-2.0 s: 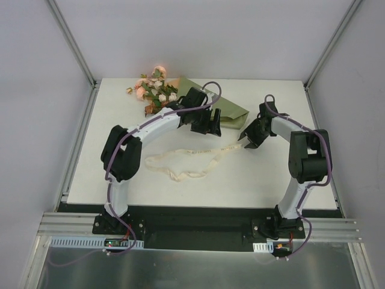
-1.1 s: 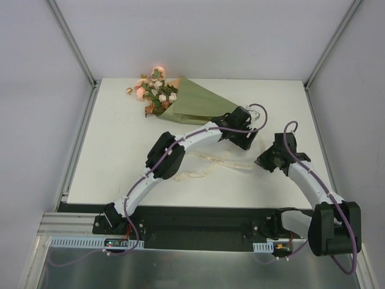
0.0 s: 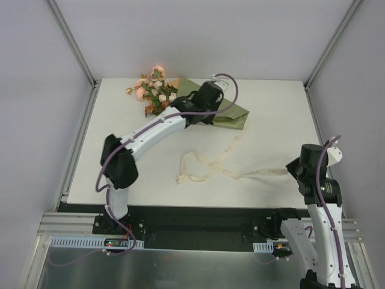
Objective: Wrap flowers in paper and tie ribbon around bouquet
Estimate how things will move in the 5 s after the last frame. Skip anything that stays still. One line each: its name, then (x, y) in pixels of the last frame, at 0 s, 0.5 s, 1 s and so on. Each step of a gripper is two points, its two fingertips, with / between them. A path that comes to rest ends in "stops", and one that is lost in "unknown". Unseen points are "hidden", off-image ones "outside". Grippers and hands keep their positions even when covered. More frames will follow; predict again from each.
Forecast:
cream ribbon: (220, 167) (238, 169) (249, 175) (255, 179) (255, 179) (251, 178) (230, 168) (211, 159) (208, 153) (205, 147) (203, 144)
robot's left gripper: (209, 117)/(209, 117) (199, 152)/(212, 158) (207, 153)/(223, 161) (209, 167)/(222, 177) (208, 173)/(218, 179) (199, 172)/(199, 172) (134, 151)/(135, 151) (115, 142)/(115, 142) (117, 141)/(118, 140) (119, 141)/(133, 130) (186, 123)/(195, 110)
robot's right gripper: (294, 164)/(294, 164) (330, 129)/(330, 129) (371, 143)/(371, 143) (346, 133)/(346, 133) (343, 133)/(343, 133) (338, 134)/(338, 134) (311, 134)/(311, 134) (310, 141)/(310, 141) (310, 143)/(310, 143) (300, 134)/(316, 145) (235, 99)/(251, 103)

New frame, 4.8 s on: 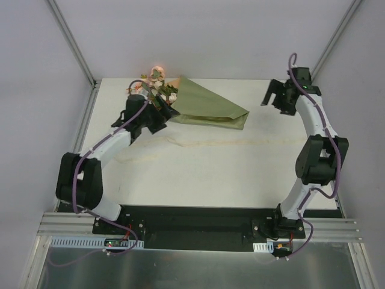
flower bouquet in green paper: (188, 101) (188, 101) (188, 101) (186, 100) (186, 103) (192, 114) (203, 123) (212, 131) stops
robot's left gripper: (165, 124)/(178, 113) (196, 128)/(201, 112) (199, 124)/(201, 109) (200, 117)/(201, 109) (193, 117)/(193, 116) (195, 128)/(195, 127) (200, 140)/(200, 140) (200, 141)/(201, 140) (187, 140)/(197, 134) (155, 153)/(168, 147) (140, 167)/(155, 157)
robot's right gripper: (263, 105)/(281, 112) (228, 109)/(230, 110) (229, 116)/(230, 116) (242, 111)/(242, 112) (240, 107)/(250, 117) (239, 124)/(249, 135) (243, 131)/(255, 141) (248, 135)/(260, 146) (292, 143)/(307, 157) (304, 148)/(316, 160) (309, 152)/(311, 154)

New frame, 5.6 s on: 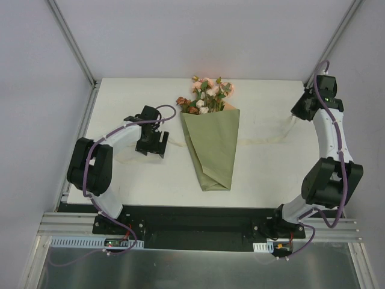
cream ribbon: (203, 143) (203, 143) (208, 140) (196, 134) (202, 126) (204, 127) (197, 138) (191, 145) stops
robot's left gripper: (147, 154)/(162, 156) (155, 156)/(158, 157) (149, 127)/(149, 127) (146, 114)/(146, 114) (163, 85)/(164, 85) (175, 93)/(175, 93) (157, 141)/(158, 141) (187, 127)/(187, 127) (221, 104)/(221, 104) (223, 88)/(224, 88) (225, 85)/(225, 85)
robot's right gripper: (294, 114)/(294, 114) (287, 107)/(287, 107) (273, 100)/(273, 100) (211, 92)/(211, 92) (202, 72)/(202, 72) (204, 75)/(204, 75) (156, 107)/(156, 107) (184, 139)/(196, 138) (224, 149)/(233, 145) (216, 138)/(225, 134) (211, 134)/(220, 131)

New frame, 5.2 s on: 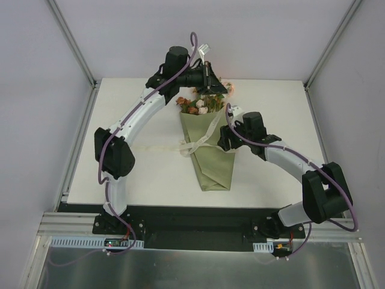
cream ribbon: (194, 145) (194, 146) (194, 146) (195, 147) (197, 148) (202, 146) (206, 143) stops
robot's left gripper: (227, 90)/(227, 90) (224, 100)/(224, 100) (221, 106)/(221, 106) (224, 135)/(224, 135) (217, 144)/(220, 144) (195, 128)/(202, 128) (150, 160)/(161, 156) (158, 155)/(165, 146) (169, 155)/(172, 144) (173, 149)/(174, 142) (170, 147)/(173, 142)
robot's right gripper: (218, 143)/(229, 138) (221, 153)/(229, 147) (223, 151)/(223, 151) (230, 142)/(230, 142) (230, 135)/(230, 135) (228, 128)/(228, 128) (225, 119)/(233, 117) (233, 132)/(248, 137) (228, 139)/(235, 148) (229, 140)/(231, 141) (232, 136)/(232, 136)

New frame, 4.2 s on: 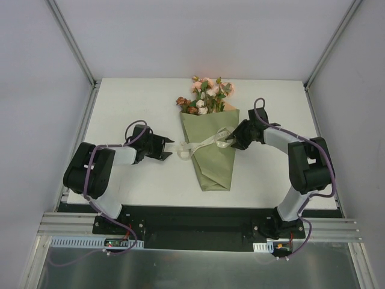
cream ribbon: (206, 143) (207, 143) (208, 144) (211, 143) (214, 142) (217, 140) (217, 140) (217, 143) stops
robot's left gripper: (170, 152)/(172, 142) (174, 149)/(176, 142) (166, 147)/(168, 144) (160, 145)/(160, 144) (166, 144)/(175, 139) (171, 146)/(179, 155) (176, 141)/(178, 143) (170, 148)/(170, 148) (179, 145)/(179, 145) (170, 144)/(171, 144) (177, 148)/(177, 148)
robot's right gripper: (227, 139)/(232, 145) (230, 137)/(230, 137) (238, 132)/(238, 132) (265, 131)/(265, 131) (270, 132)/(270, 132) (265, 131)/(265, 131) (267, 131)/(267, 131) (277, 136)/(277, 136) (287, 140)/(287, 140) (291, 145)/(291, 145) (278, 143)/(293, 153)

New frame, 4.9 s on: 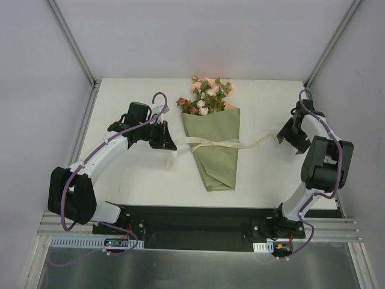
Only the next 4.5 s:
cream ribbon: (218, 144) (218, 144) (217, 146) (217, 147) (217, 148) (217, 148) (215, 149) (213, 150) stops
robot's left gripper: (177, 148)/(177, 148) (177, 150)/(177, 150) (177, 150)/(177, 150) (176, 151)/(177, 151) (176, 152)/(177, 152) (176, 152)/(176, 152) (177, 163)/(178, 163) (170, 158)/(186, 165) (187, 163)/(197, 169) (192, 165)/(193, 165)
robot's right gripper: (281, 143)/(296, 153) (242, 136)/(248, 148) (246, 140)/(251, 151) (247, 142)/(254, 156) (245, 147)/(250, 160) (244, 155)/(246, 160) (245, 157)/(245, 157) (249, 149)/(249, 149) stops

